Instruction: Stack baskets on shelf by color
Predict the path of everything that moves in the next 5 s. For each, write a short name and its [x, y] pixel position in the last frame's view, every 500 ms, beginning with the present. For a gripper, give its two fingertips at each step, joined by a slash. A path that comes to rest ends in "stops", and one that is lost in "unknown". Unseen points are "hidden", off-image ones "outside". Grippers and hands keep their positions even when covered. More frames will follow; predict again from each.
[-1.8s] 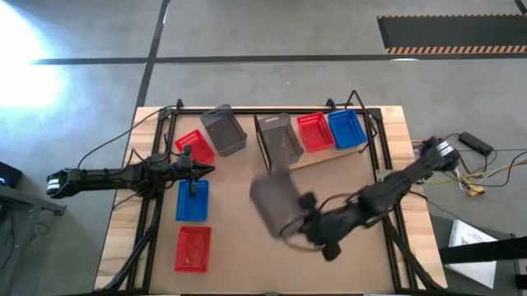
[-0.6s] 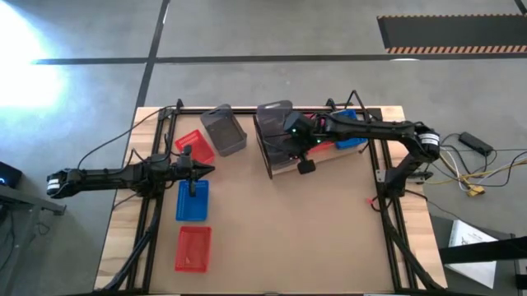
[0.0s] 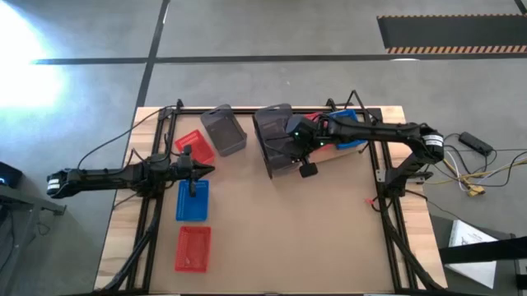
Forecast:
robot's right gripper: [286, 156]/[286, 156] [289, 151]/[289, 151] [289, 158]/[289, 158] [288, 160]/[288, 160] [289, 163]/[289, 163] [289, 163]/[288, 160] [290, 167]/[287, 158] [285, 168]/[283, 161] [285, 157]/[284, 153] [286, 157]/[284, 149] [289, 198]/[287, 191]

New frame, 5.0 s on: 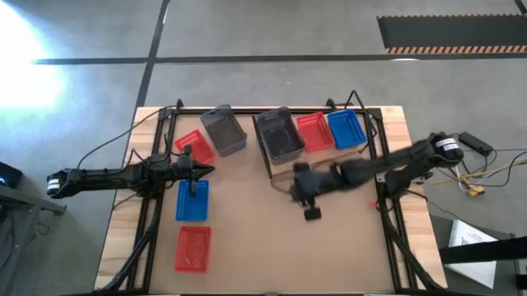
red plastic basket: [193, 249] [193, 249] [193, 249] [193, 249] [193, 249] [193, 249] [193, 249] [193, 249] [194, 244] [192, 244] [219, 248]
robot's left gripper: [215, 169]/[215, 169] [215, 169]/[215, 169] [214, 163]/[214, 163] [197, 162]/[197, 162] [235, 198]/[235, 198] [220, 263]/[220, 263] [200, 279]/[200, 285] [190, 280]/[190, 289] [193, 267]/[192, 277] [195, 264]/[195, 270] [225, 272]/[225, 272]
robot's right gripper: [289, 198]/[287, 191] [285, 229]/[284, 223] [274, 221]/[274, 215] [293, 227]/[293, 220] [303, 237]/[303, 230] [299, 241]/[299, 236] [295, 244]/[295, 240] [295, 246]/[295, 242] [295, 247]/[295, 244] [296, 247]/[296, 244] [315, 259]/[315, 257]

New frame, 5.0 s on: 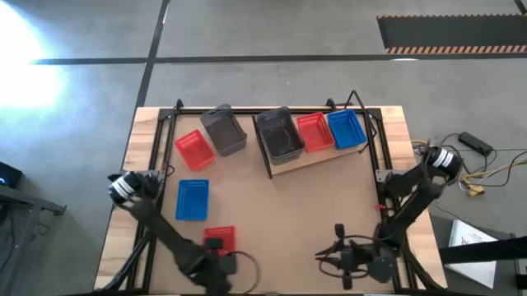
red plastic basket: [219, 248] [284, 224] [307, 216] [310, 217] [310, 217] [310, 217] [319, 203] [321, 168] [317, 122] [313, 127] [315, 132]
robot's left gripper: [225, 272]/[225, 272] [295, 243]/[295, 243] [308, 230]/[309, 233] [309, 227]/[310, 238] [282, 242]/[285, 255] [277, 247]/[280, 259] stops
robot's right gripper: [315, 259]/[315, 257] [334, 248]/[334, 246] [332, 249]/[332, 247] [326, 255]/[326, 254] [305, 249]/[305, 241] [302, 237]/[303, 231] [325, 235]/[325, 234] [329, 168]/[329, 168] [323, 138]/[323, 138] [319, 141]/[319, 141] [321, 144]/[320, 141]

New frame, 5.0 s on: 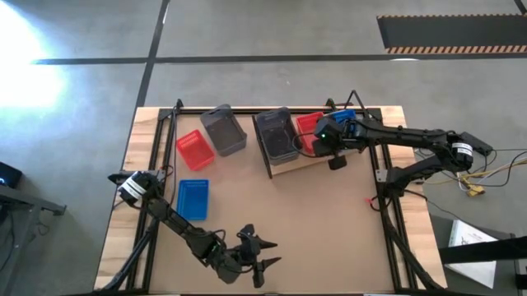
blue plastic basket: [193, 200] [193, 200] [193, 200] [193, 200] [193, 200] [193, 198] [226, 216] [278, 221] [300, 217] stops
robot's left gripper: [279, 246]/[282, 258] [279, 246]/[282, 258] [258, 257]/[259, 271] [206, 237]/[207, 249] [188, 217]/[190, 227] [198, 215]/[199, 220] [233, 237]/[233, 237] [292, 244]/[292, 244] [312, 232]/[312, 236] [307, 245]/[308, 256] [284, 250]/[287, 261]
robot's right gripper: [321, 144]/[320, 141] [320, 144]/[321, 136] [305, 209]/[305, 204] [309, 235]/[309, 233] [301, 248]/[300, 245] [314, 275]/[313, 272] [331, 276]/[330, 273] [339, 246]/[338, 244] [336, 249]/[336, 246] [318, 256]/[317, 253] [301, 246]/[300, 236]

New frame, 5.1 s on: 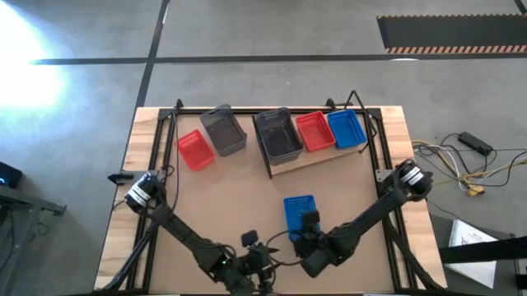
blue plastic basket: [302, 217] [305, 212] [324, 167] [344, 122] [346, 118] [343, 125] stops
robot's left gripper: [281, 250]/[284, 261] [279, 250]/[282, 260] [279, 250]/[283, 261] [279, 250]/[283, 260] [279, 250]/[283, 261] [279, 250]/[283, 261] [280, 251]/[283, 261] [281, 252]/[284, 263] [254, 221]/[259, 232] [202, 178]/[209, 184] [199, 162]/[206, 167]
robot's right gripper: [301, 242]/[300, 233] [310, 233]/[310, 232] [336, 168]/[336, 168] [352, 131]/[352, 131] [348, 136]/[348, 136] [345, 140]/[344, 139] [347, 140]/[345, 132] [334, 151]/[335, 147] [308, 211]/[308, 211] [311, 248]/[311, 248] [303, 261]/[303, 261]

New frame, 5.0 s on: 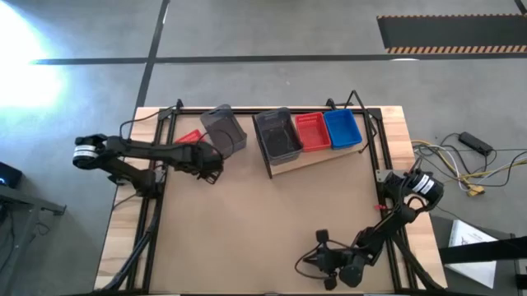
red plastic basket: [194, 150] [190, 150] [230, 190] [273, 220] [310, 222] [316, 213] [317, 213] [317, 213] [318, 211] [321, 186] [322, 130]
robot's left gripper: [199, 162]/[206, 167] [202, 166]/[203, 167] [225, 196]/[225, 196] [274, 238]/[274, 238] [312, 238]/[312, 239] [312, 225]/[315, 234] [297, 247]/[299, 259] [282, 252]/[286, 264] stops
robot's right gripper: [303, 261]/[303, 261] [303, 262]/[303, 262] [309, 271]/[309, 271] [335, 278]/[335, 278] [339, 272]/[339, 272] [335, 265]/[335, 265] [316, 246]/[316, 245] [312, 239]/[312, 230] [313, 233]/[313, 228] [325, 214]/[325, 214] [331, 143]/[331, 143]

